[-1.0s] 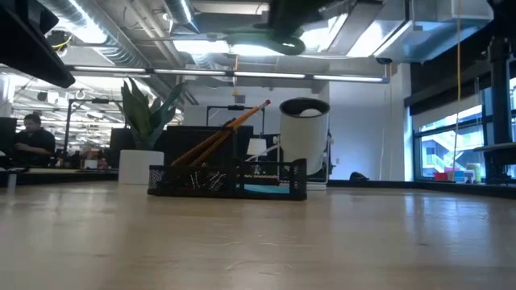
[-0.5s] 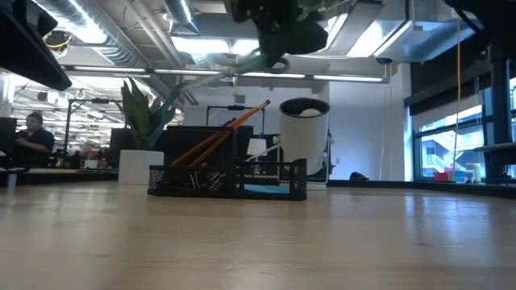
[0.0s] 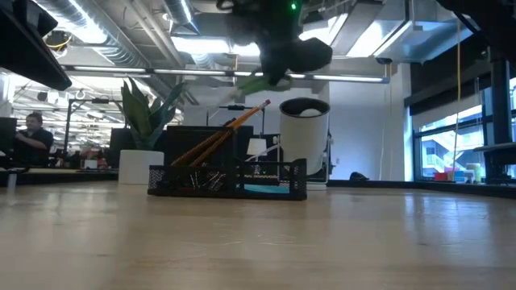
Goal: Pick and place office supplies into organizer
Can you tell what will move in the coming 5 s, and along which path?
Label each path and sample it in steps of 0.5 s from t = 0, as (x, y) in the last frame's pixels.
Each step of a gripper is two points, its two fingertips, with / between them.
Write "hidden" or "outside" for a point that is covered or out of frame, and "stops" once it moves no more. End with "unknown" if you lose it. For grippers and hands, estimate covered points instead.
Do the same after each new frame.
green and gray scissors: (248, 90) (241, 118) (236, 117) (234, 118) (232, 121) (232, 127) stops
orange pencil: (214, 137) (213, 137) (197, 127) (195, 124) (205, 130) (208, 133) stops
robot's left gripper: (63, 86)/(60, 85) (63, 85)/(60, 84) (65, 85)/(61, 84) (64, 85)/(60, 85) (63, 86)/(60, 85) (63, 86)/(59, 85) (63, 86)/(59, 85) (87, 69)/(85, 68) (155, 10)/(153, 7) (181, 27)/(180, 25) (152, 54)/(152, 53)
robot's right gripper: (272, 77)/(268, 72) (269, 98)/(263, 92) (261, 98)/(255, 92) (259, 99)/(251, 91) (259, 101)/(250, 93) (260, 104)/(248, 93) (259, 86)/(240, 68) (289, 22)/(283, 15) outside/(313, 4) (330, 30)/(328, 35) (367, 51)/(366, 56)

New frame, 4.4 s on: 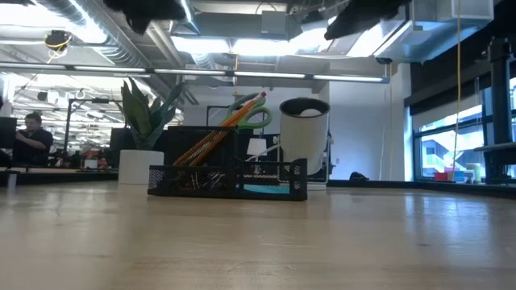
robot's left gripper: (182, 13)/(181, 11) (155, 48)/(155, 47) (142, 64)/(142, 63) (138, 72)/(138, 71) (140, 75)/(140, 74) (143, 86)/(143, 85) stops
robot's right gripper: (327, 26)/(324, 32) (362, 47)/(361, 51) (400, 37)/(397, 45) (400, 61)/(398, 66) (393, 83)/(391, 87) stops

